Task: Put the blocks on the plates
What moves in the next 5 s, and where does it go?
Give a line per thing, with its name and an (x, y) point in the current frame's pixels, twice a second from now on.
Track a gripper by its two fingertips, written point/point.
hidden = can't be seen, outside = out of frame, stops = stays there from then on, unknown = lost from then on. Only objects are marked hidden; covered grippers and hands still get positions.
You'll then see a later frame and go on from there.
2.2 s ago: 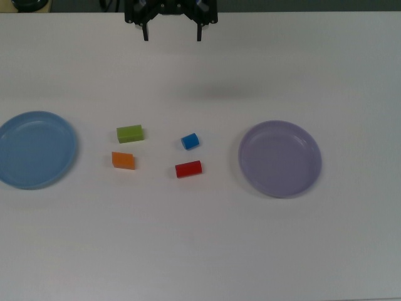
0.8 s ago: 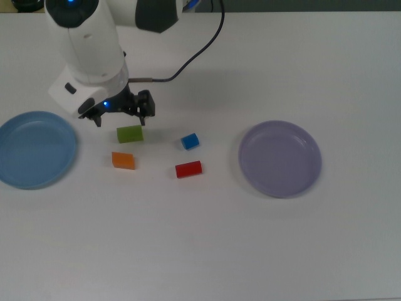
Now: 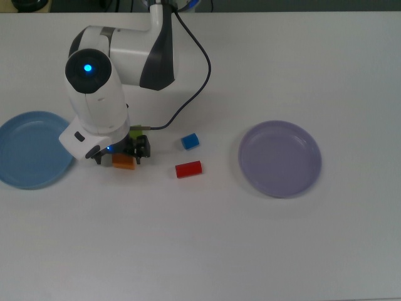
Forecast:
orange block: (123, 161) (120, 161) (87, 155) (50, 151) (47, 157) stops
green rectangular block: (130, 134) (130, 134) (130, 134) (130, 134) (130, 134) (130, 134) (131, 134) (130, 133) (127, 133) (127, 138) (103, 141)
gripper: (100, 161)/(137, 161) (110, 165)/(130, 165) (73, 158)/(95, 161) (36, 153)/(57, 158) (32, 155)/(61, 161) (45, 143)/(84, 149) (107, 129)/(144, 129) (116, 132)/(150, 129) (111, 132)/(144, 129) (112, 133)/(138, 131) (101, 140)/(127, 139)

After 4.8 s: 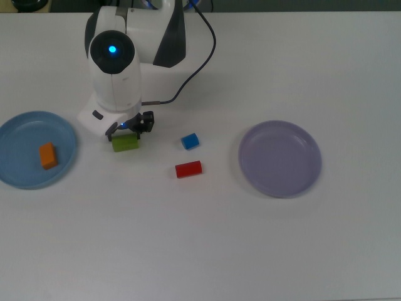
green rectangular block: (125, 142) (64, 139) (38, 130) (42, 130) stops
red cylinder block: (189, 169) (189, 169) (189, 169) (189, 169) (189, 169) (189, 169) (189, 169) (188, 170) (213, 165) (271, 151) (274, 153)
gripper: (111, 139)/(136, 137) (54, 133)/(81, 136) (25, 123)/(51, 126) (22, 130)/(59, 134) (72, 145)/(112, 147) (153, 157)/(191, 151) (170, 167)/(205, 159) (174, 173)/(200, 169) (180, 173)/(207, 169) (257, 155)/(282, 151) (260, 156)/(285, 152)

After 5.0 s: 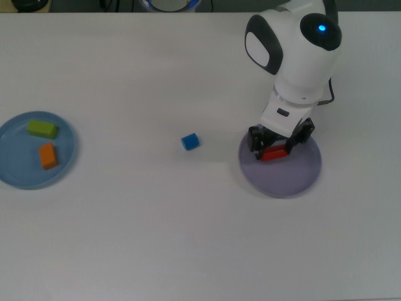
blue cube block: (190, 141) (190, 141) (190, 141) (190, 141) (190, 143) (210, 145) (257, 146) (266, 168) (270, 180) stops
gripper: (260, 156)/(285, 152) (240, 158)/(276, 153) (184, 145)/(219, 139) (167, 142)/(196, 135) (179, 141)/(194, 137) (199, 144)/(214, 139) (252, 137)/(267, 133) (256, 154)/(274, 151) (236, 137)/(272, 134) (185, 82)/(227, 88) (159, 51)/(203, 58)

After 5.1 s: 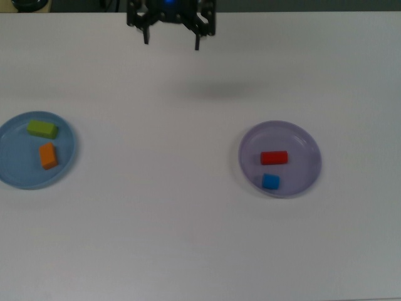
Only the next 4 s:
gripper: (151, 43)/(197, 49) (128, 28)/(176, 33) (119, 26)/(167, 33) (94, 13)/(143, 24) (95, 16)/(143, 27) (92, 20)/(142, 25) (93, 22)/(143, 25) (99, 29)/(149, 31) (104, 29)/(154, 31)

